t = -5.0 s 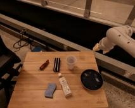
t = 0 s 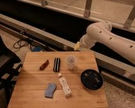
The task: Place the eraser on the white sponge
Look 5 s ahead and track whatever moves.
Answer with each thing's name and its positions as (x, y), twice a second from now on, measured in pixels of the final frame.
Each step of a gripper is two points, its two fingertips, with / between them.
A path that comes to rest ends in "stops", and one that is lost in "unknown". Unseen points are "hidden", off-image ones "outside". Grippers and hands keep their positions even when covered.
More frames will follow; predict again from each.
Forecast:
robot's right gripper: (74, 49)/(85, 49) (69, 49)/(80, 49) (65, 49)/(77, 49) (61, 48)/(73, 48) (58, 48)/(70, 47) (54, 47)/(66, 47) (52, 47)/(64, 46) (51, 50)/(63, 48) (50, 55)/(61, 53) (50, 57)/(61, 55) (50, 57)/(61, 56)

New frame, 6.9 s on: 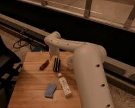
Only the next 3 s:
robot's right gripper: (51, 59)/(60, 58) (51, 60)/(60, 59) (51, 60)/(60, 60) (51, 60)/(61, 60) (53, 62)/(62, 61) (54, 64)/(62, 64) (58, 64)/(60, 64)

